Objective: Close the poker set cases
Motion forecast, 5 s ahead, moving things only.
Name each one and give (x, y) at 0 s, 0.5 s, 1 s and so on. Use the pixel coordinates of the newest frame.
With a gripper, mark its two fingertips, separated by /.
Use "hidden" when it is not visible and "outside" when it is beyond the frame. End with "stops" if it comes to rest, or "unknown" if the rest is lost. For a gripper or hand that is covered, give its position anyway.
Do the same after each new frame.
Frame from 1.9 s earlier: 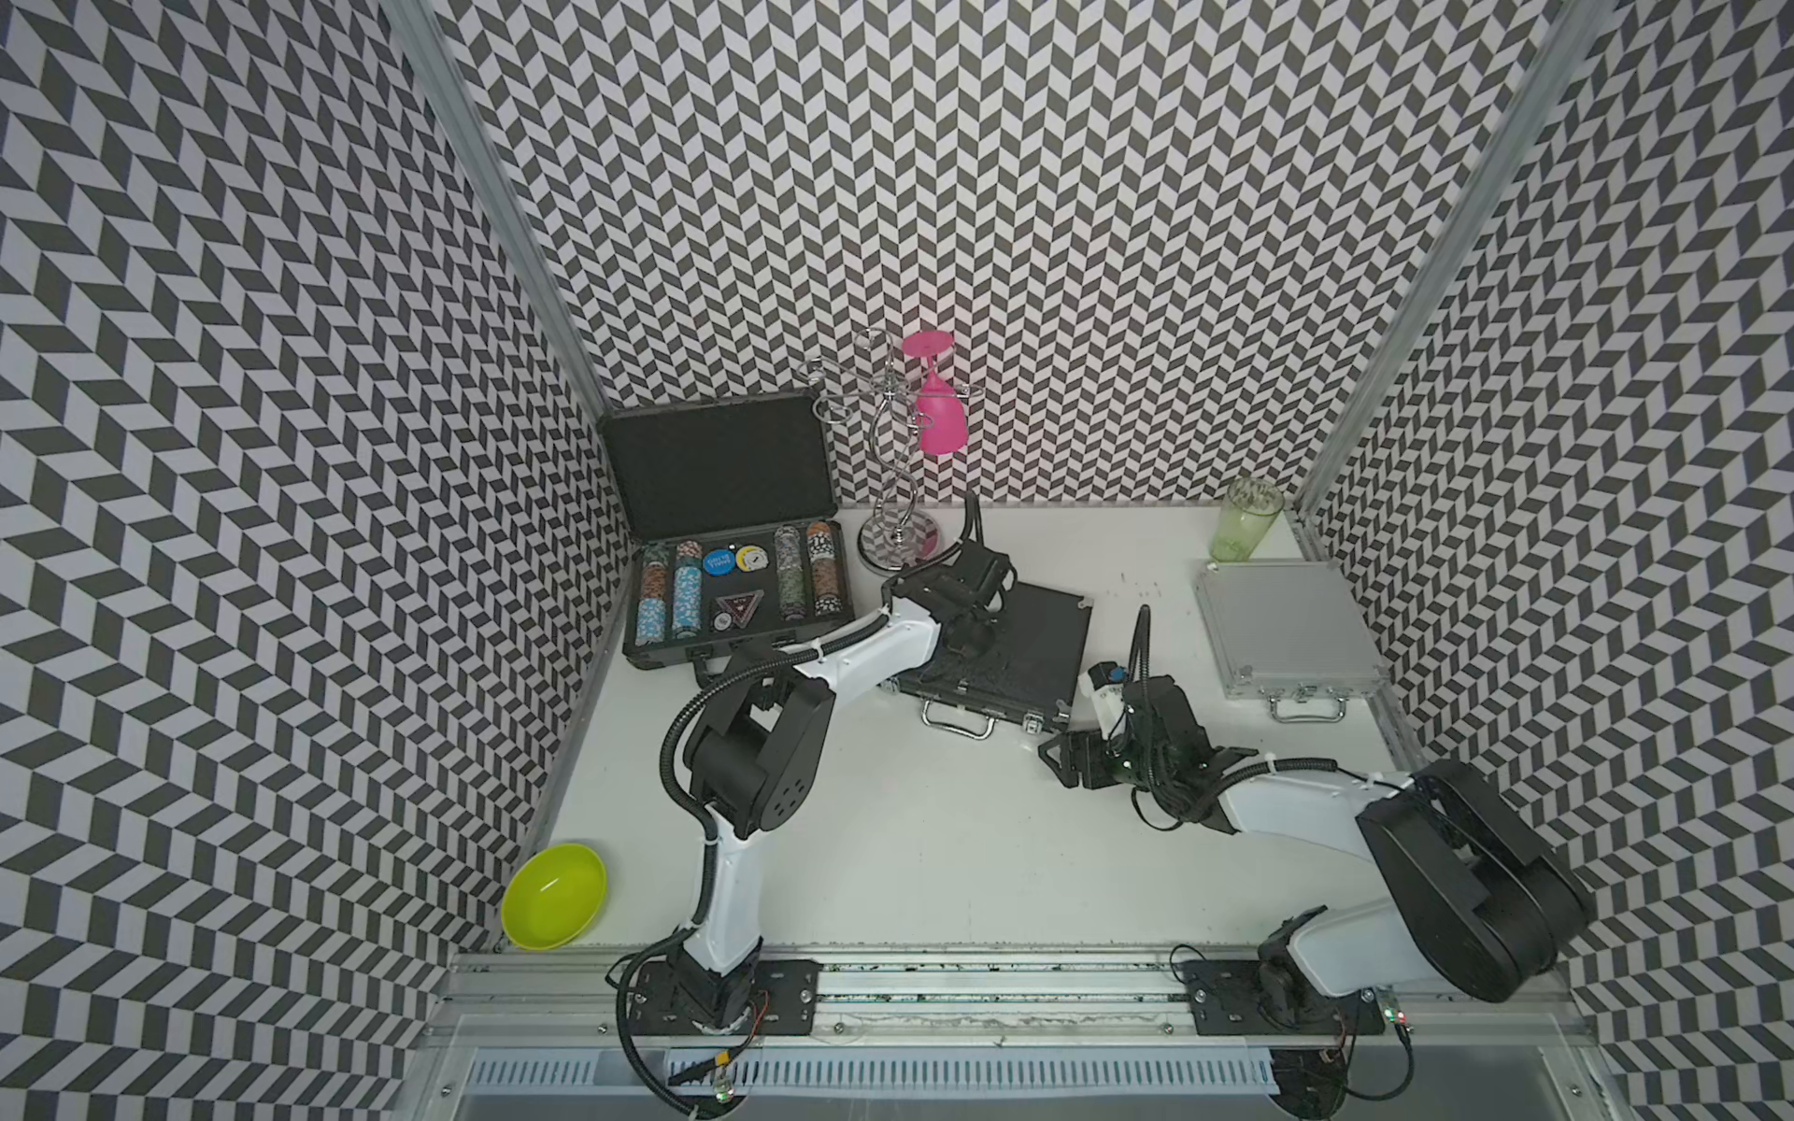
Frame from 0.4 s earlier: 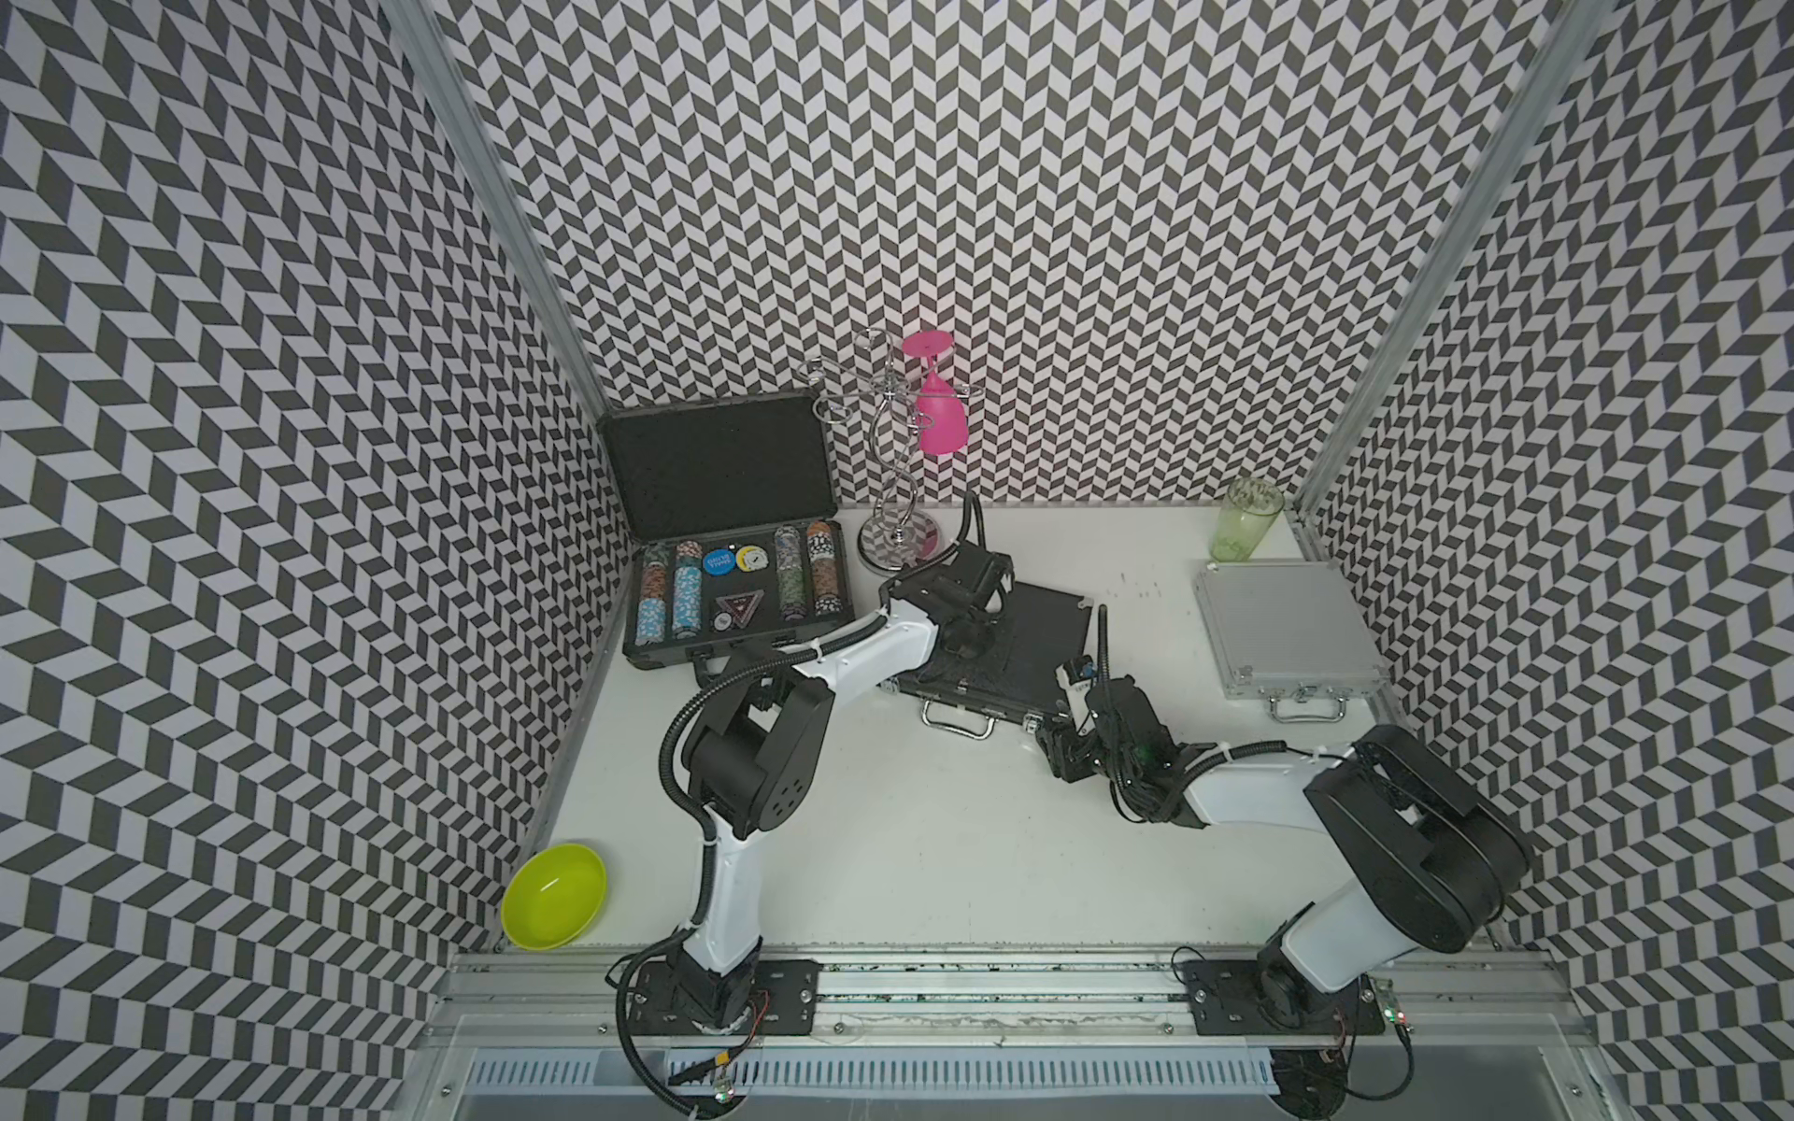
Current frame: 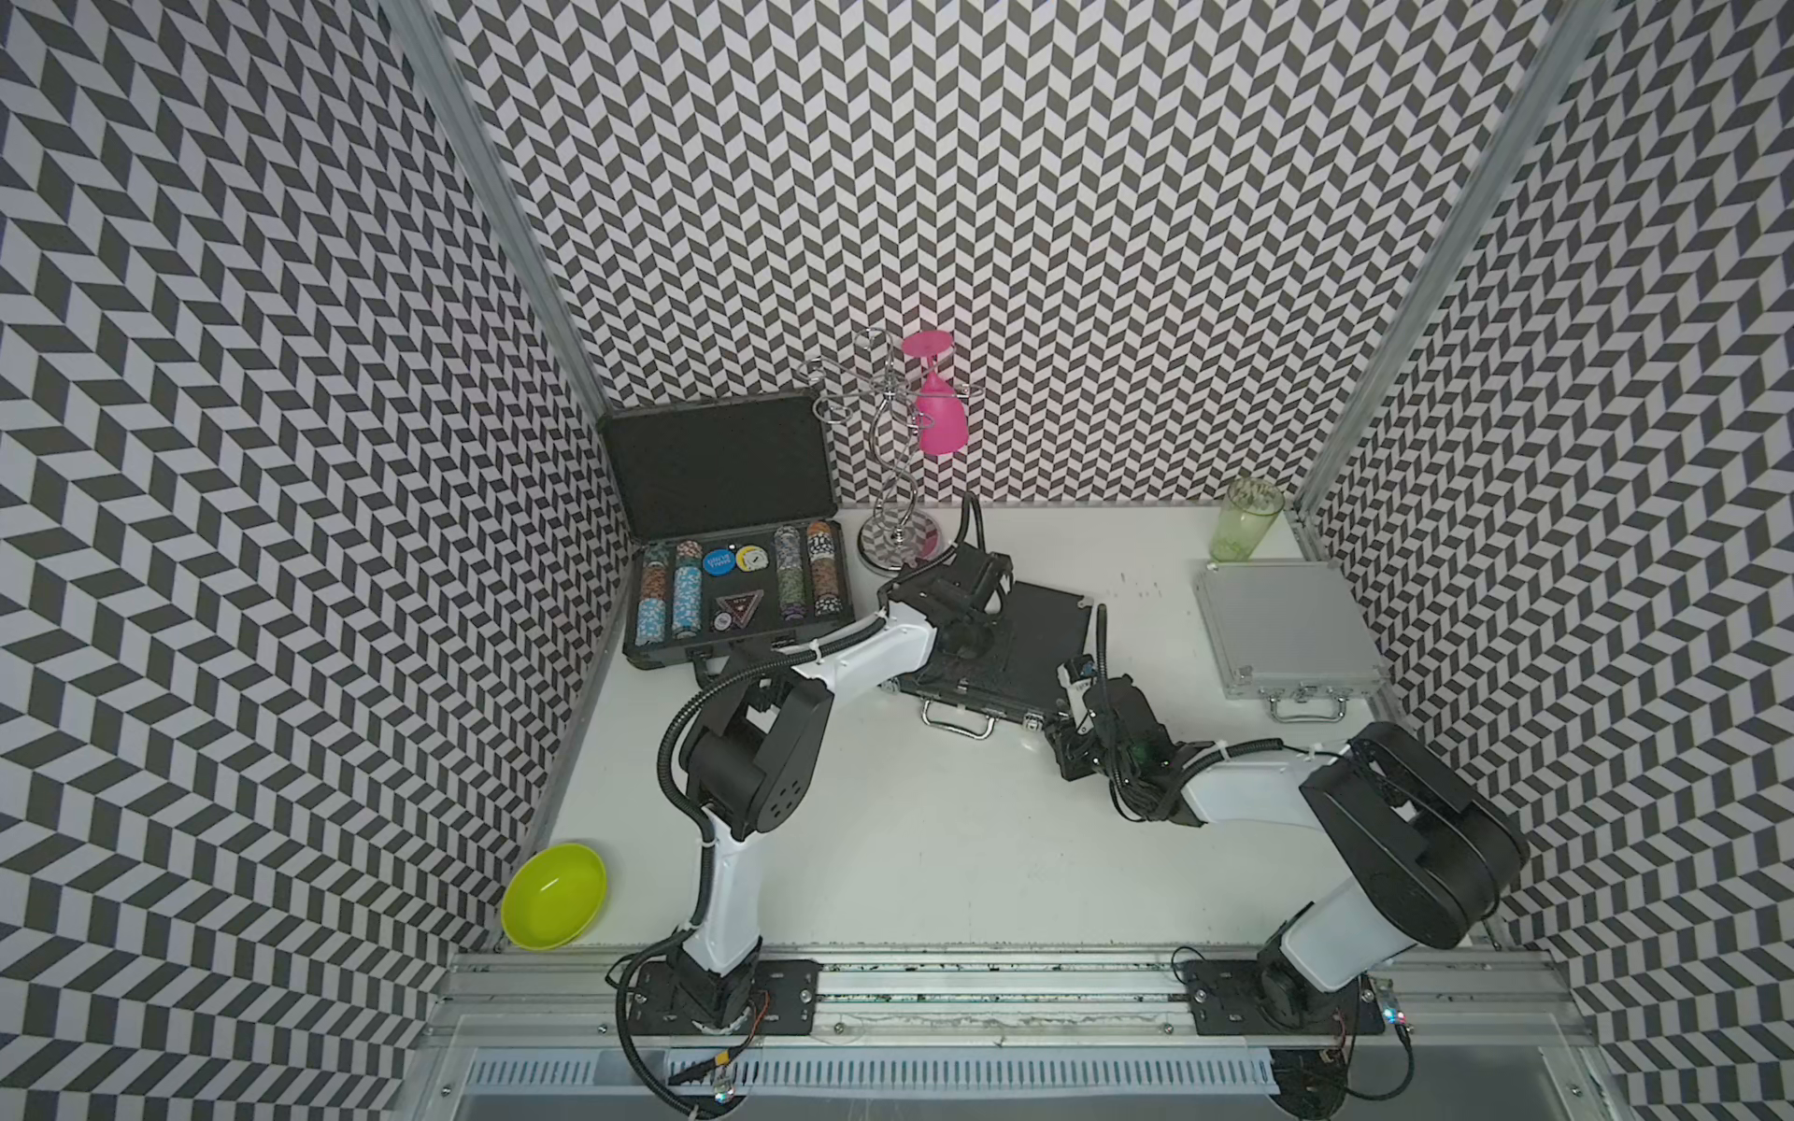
black case with silver trim: (992, 645) (992, 645) (990, 642) (988, 640) (987, 638) (990, 636) (981, 636) (983, 636) (1000, 635) (1041, 630) (1082, 624)
robot's left gripper: (1002, 648)/(1003, 649) (1002, 648)/(1003, 649) (998, 637)/(999, 638) (973, 626)/(974, 627) (969, 652)/(970, 652) (968, 653)/(968, 653) (882, 618)/(918, 617) (866, 653)/(906, 646) (903, 654)/(934, 652) (964, 664)/(992, 665) (994, 653)/(1020, 653)
robot's right gripper: (1048, 731)/(1070, 724) (1040, 735)/(1081, 724) (1030, 731)/(1075, 717) (1033, 734)/(1078, 722) (1042, 730)/(1071, 722) (1043, 728)/(1077, 717) (1033, 689)/(1079, 677) (1028, 692)/(1075, 682) (1036, 682)/(1085, 675) (1074, 662)/(1125, 664) (1082, 666)/(1131, 670)

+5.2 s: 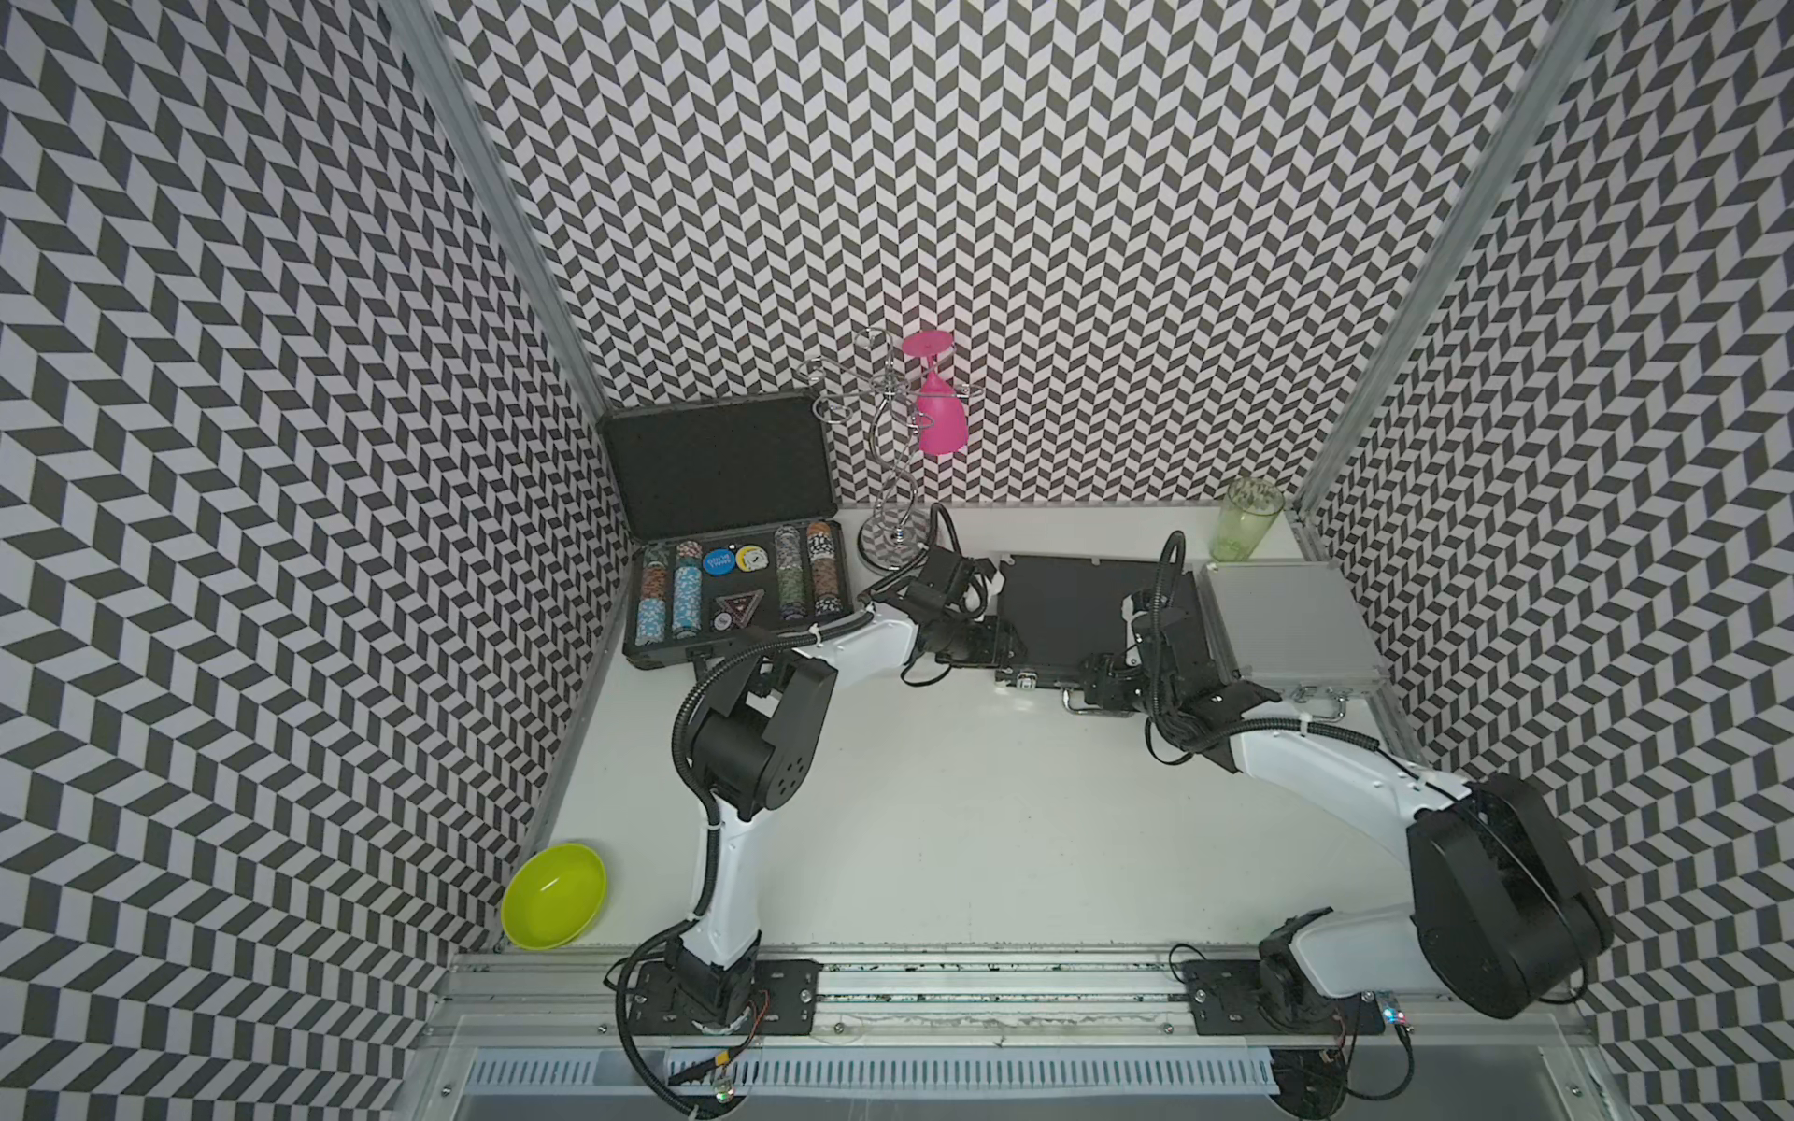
robot's left gripper: (999, 653)/(1028, 653) (912, 594)/(936, 594) (832, 632)/(865, 633) (740, 657)/(782, 644) (765, 683)/(807, 675) (763, 669)/(799, 665) (770, 656)/(804, 657) (773, 657)/(794, 658) (783, 662)/(795, 663) (783, 675)/(813, 677) (737, 673)/(783, 670)
robot's right gripper: (1083, 666)/(1133, 669) (1063, 671)/(1112, 670) (1008, 681)/(1054, 674) (916, 676)/(956, 666) (911, 683)/(950, 673) (915, 695)/(954, 685) (916, 704)/(955, 694) (916, 707)/(954, 696) (922, 706)/(961, 693) stops

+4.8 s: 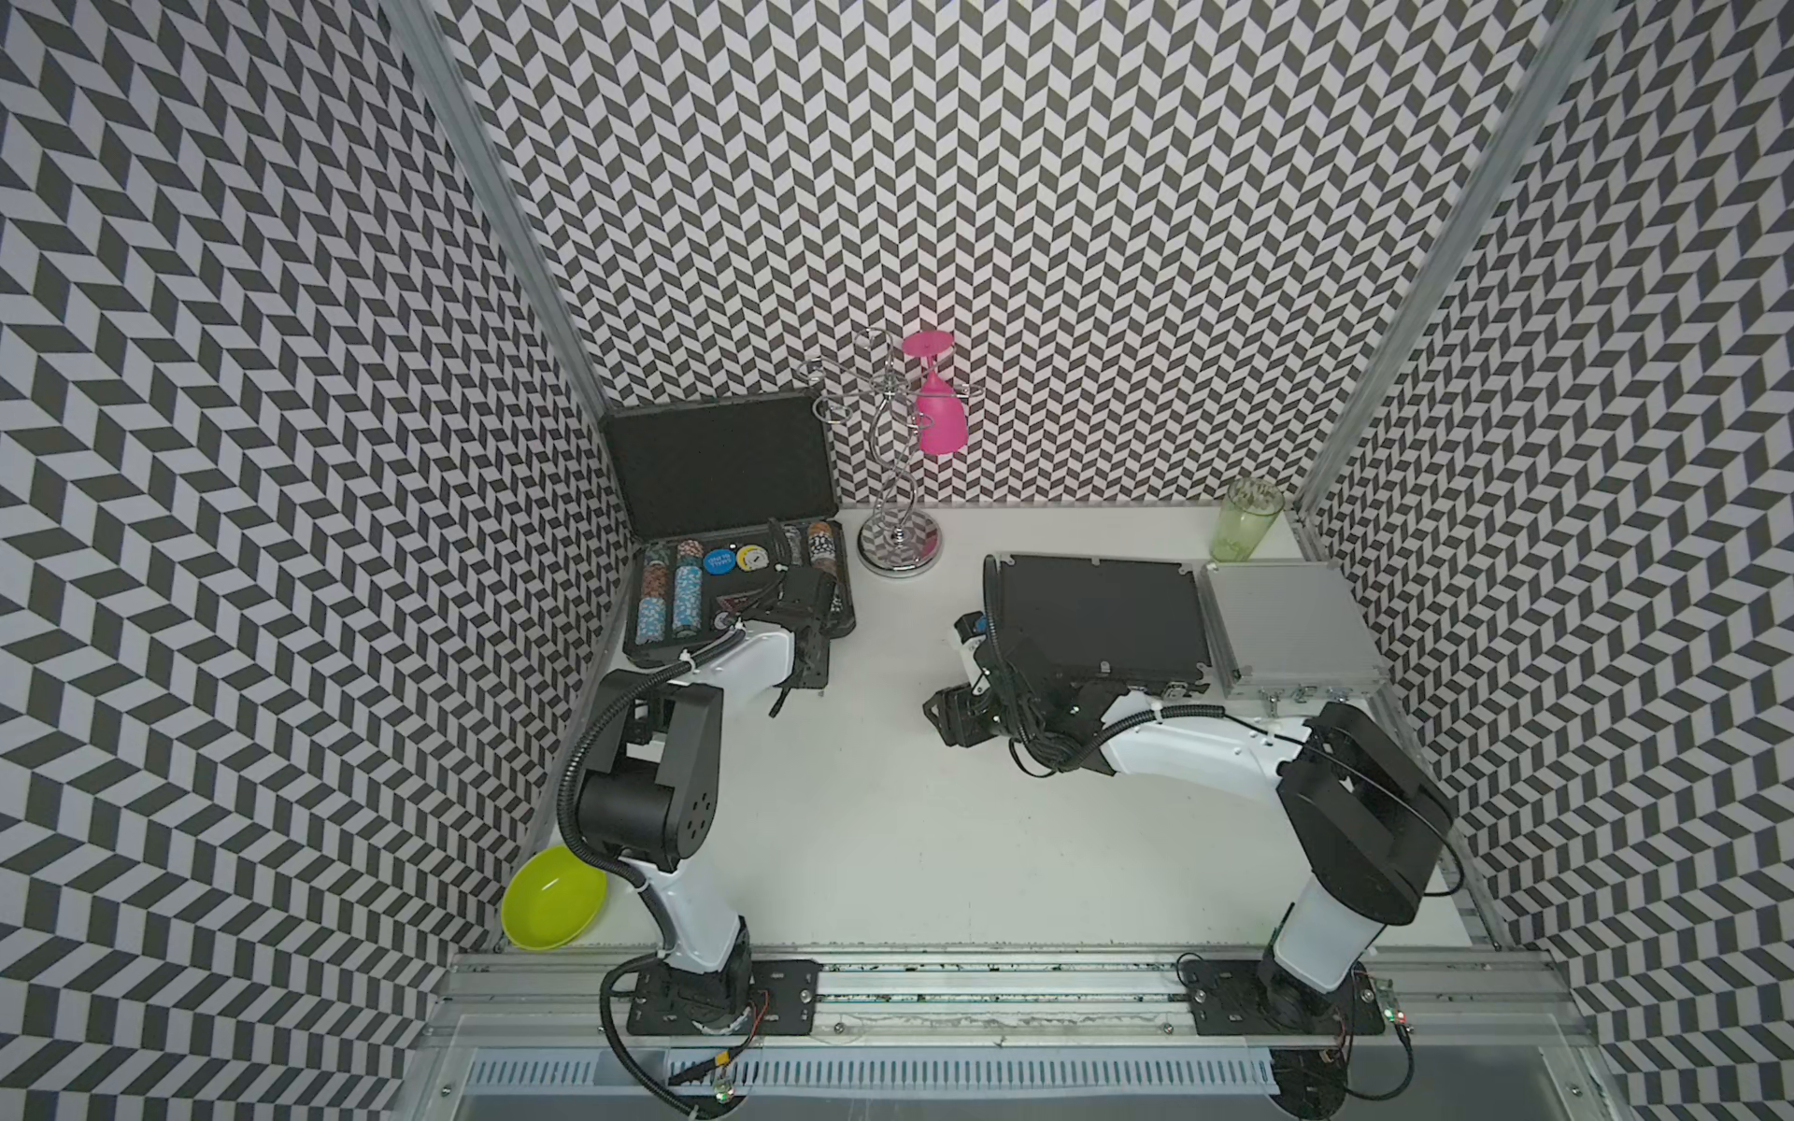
large dark poker chip case: (729, 530) (729, 530) (729, 530) (729, 530) (731, 532) (734, 535) (743, 558) (752, 582) (757, 597) stops
robot's left gripper: (763, 668)/(802, 669) (716, 694)/(765, 667) (725, 726)/(750, 678) (721, 712)/(741, 667) (728, 694)/(739, 672) (711, 701)/(722, 681) (714, 732)/(723, 711) (727, 765)/(733, 744) (746, 789)/(760, 754) (727, 690)/(759, 660) (657, 629)/(698, 600)

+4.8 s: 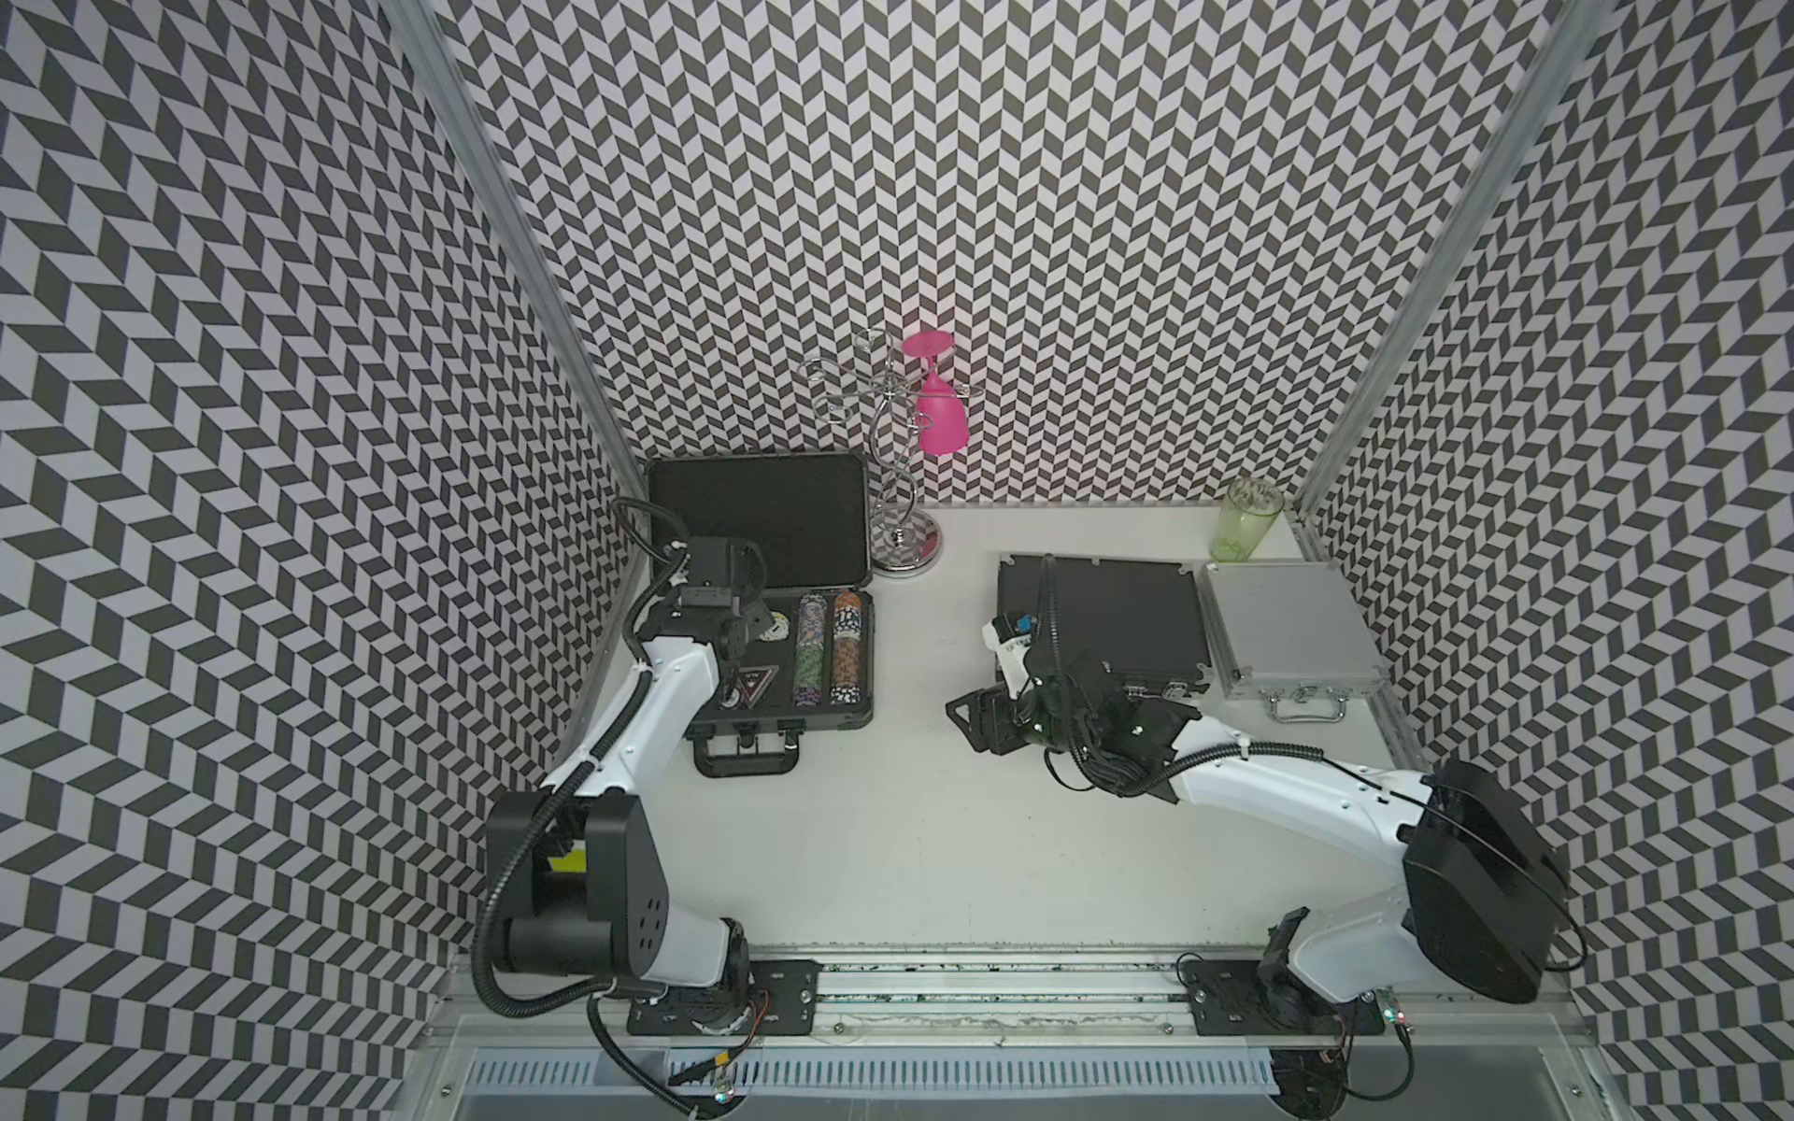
robot's left gripper: (699, 635)/(742, 607) (597, 669)/(634, 634) (634, 646)/(677, 613) (644, 632)/(689, 602) (648, 624)/(694, 594) (592, 672)/(630, 640) (603, 695)/(637, 670) (614, 700)/(636, 682) (615, 709)/(634, 693) (619, 735)/(636, 716) (591, 703)/(623, 670)
robot's right gripper: (948, 708)/(986, 696) (891, 687)/(925, 680) (864, 685)/(888, 684) (858, 682)/(871, 682) (861, 683)/(871, 680) (864, 690)/(874, 686) (863, 693)/(876, 688) (858, 685)/(878, 681) (861, 678)/(873, 676) (868, 674)/(878, 672) (876, 676)/(896, 671)

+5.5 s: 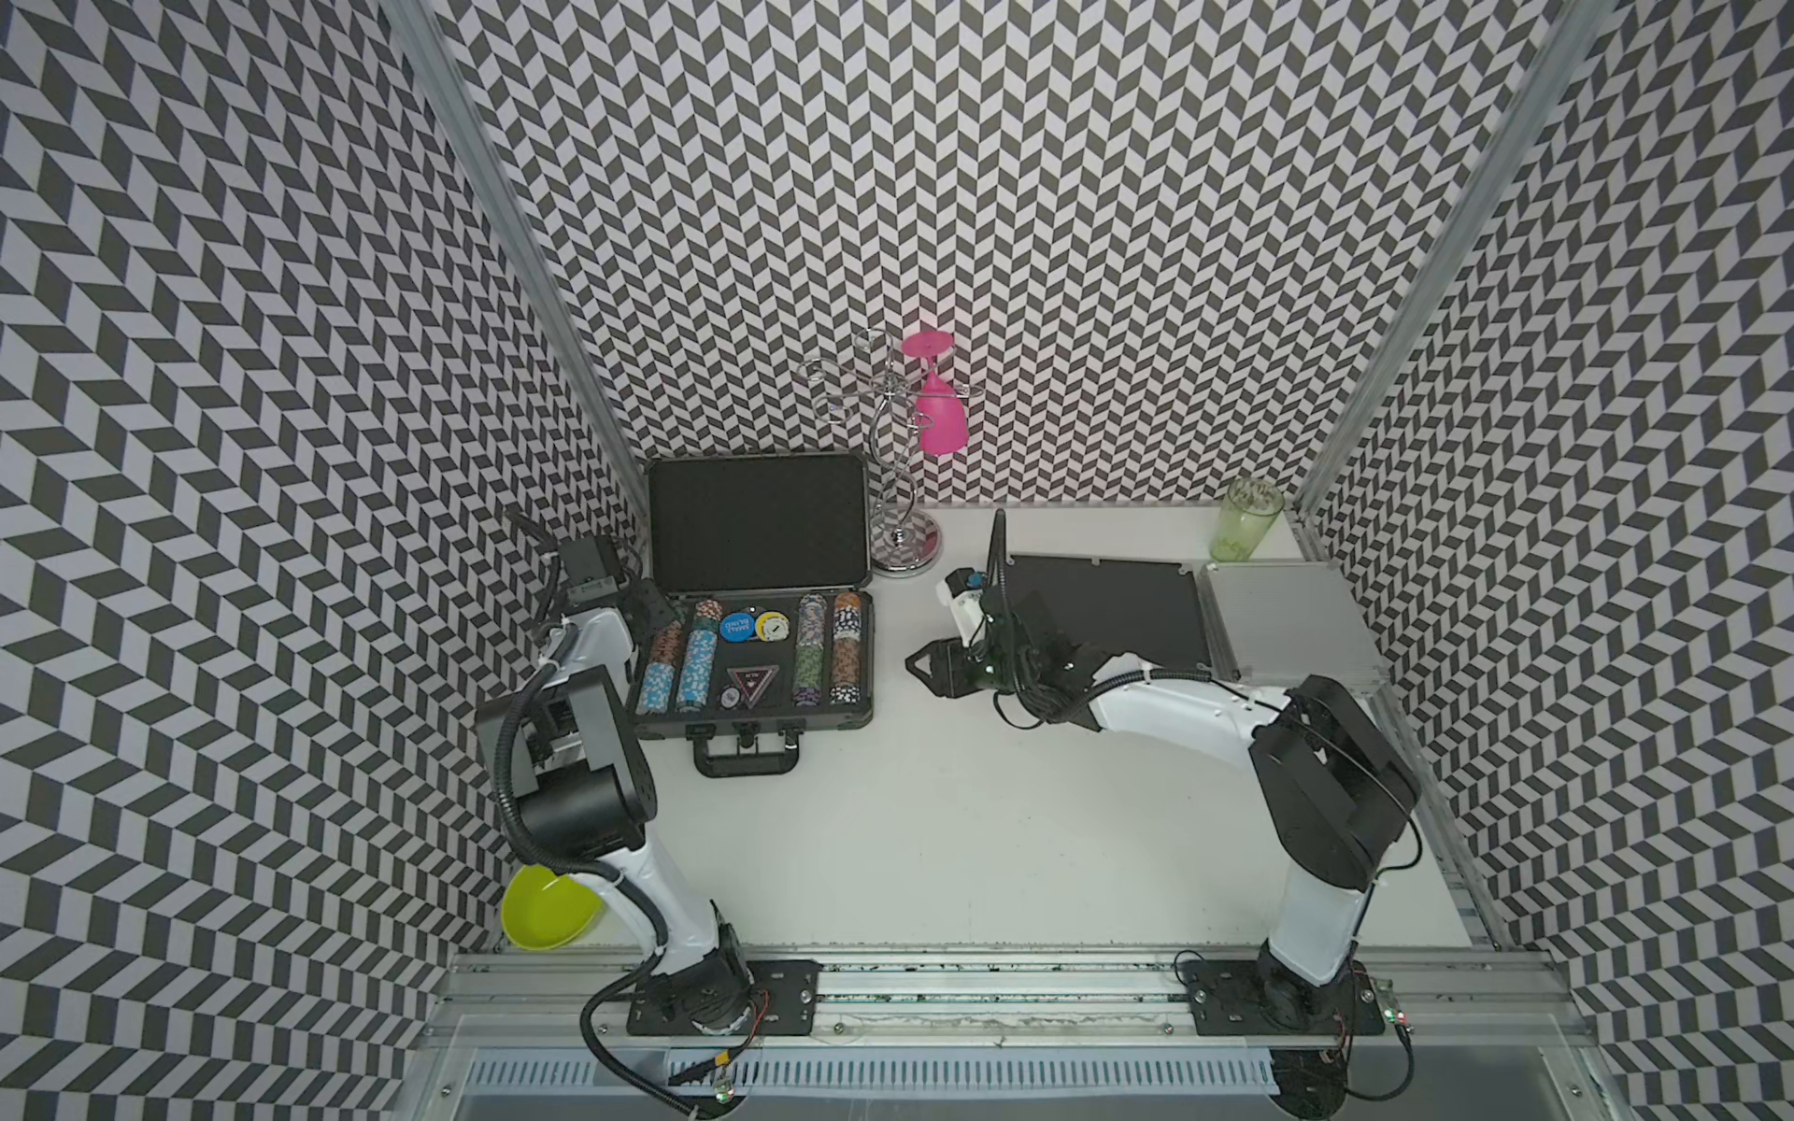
large dark poker chip case: (757, 597) (757, 597) (757, 599) (757, 606) (757, 632) (754, 636) (754, 636) (754, 636) (754, 636) (765, 651) (787, 659)
robot's left gripper: (625, 624)/(656, 604) (625, 560)/(654, 549) (650, 558)/(664, 553) (640, 572)/(648, 570) (628, 628)/(635, 625) (629, 648)/(636, 644) (629, 648)/(636, 644) (629, 649)/(636, 643) (630, 648)/(637, 643) (637, 651)/(645, 645) (657, 650)/(665, 645)
robot's right gripper: (906, 664)/(930, 658) (914, 691)/(937, 683) (909, 690)/(932, 682) (908, 692)/(931, 683) (910, 682)/(934, 675) (910, 684)/(936, 677) (878, 757)/(906, 744) (859, 760)/(876, 754) (865, 758)/(878, 754) (868, 775)/(880, 771) (874, 798)/(887, 794)

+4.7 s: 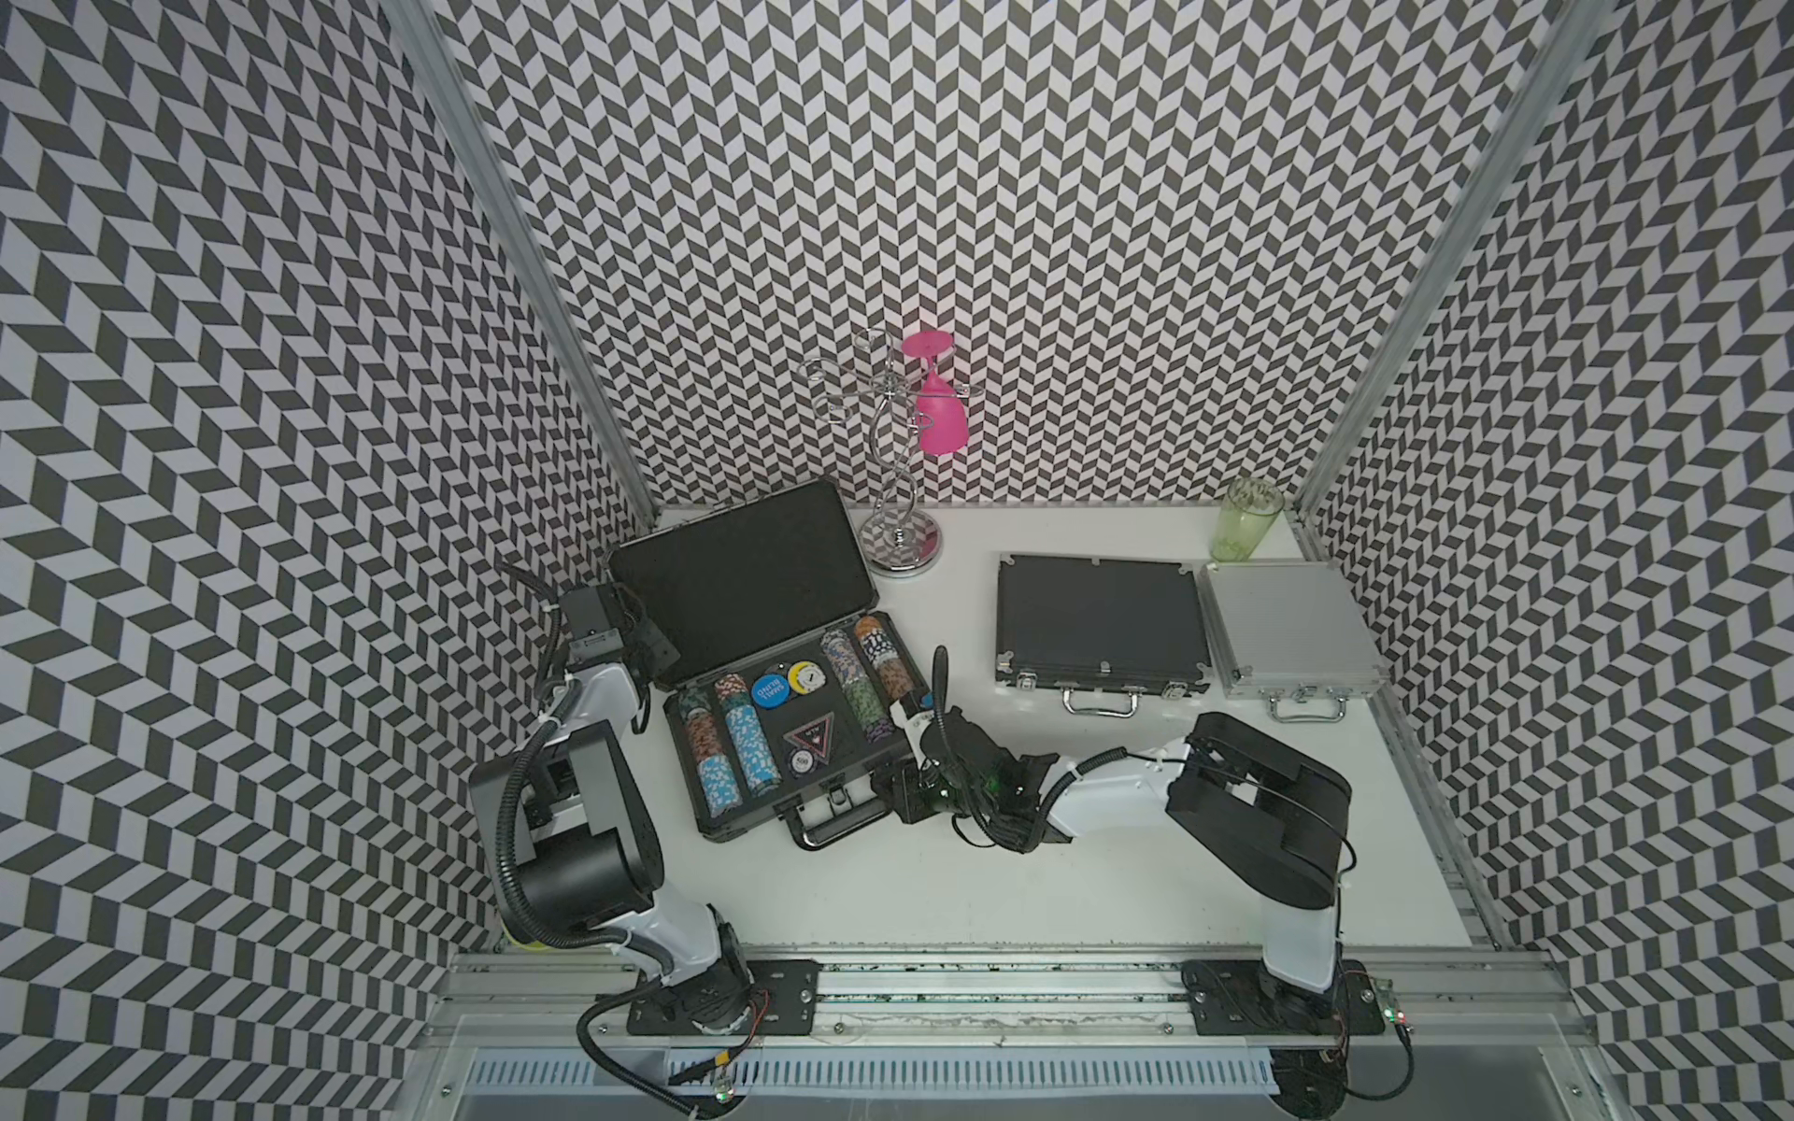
large dark poker chip case: (771, 659) (802, 659) (827, 650) (839, 650) (847, 650) (848, 650) (849, 650) (855, 654) (863, 664) stops
robot's left gripper: (645, 652)/(653, 647) (680, 641)/(688, 636) (711, 623)/(718, 619) (719, 621)/(727, 617) (731, 622)/(739, 618) (731, 622)/(740, 618) (731, 622)/(740, 617) (731, 595)/(750, 583) (670, 587)/(686, 570) (723, 557)/(736, 544) (730, 561)/(739, 543)
robot's right gripper: (871, 788)/(883, 783) (883, 806)/(895, 802) (900, 798)/(912, 795) (898, 796)/(924, 789) (921, 715)/(957, 703) (941, 574)/(977, 568) (940, 564)/(960, 562) (955, 569)/(958, 568) (970, 589)/(973, 587) (979, 601)/(982, 600) (983, 609)/(985, 607)

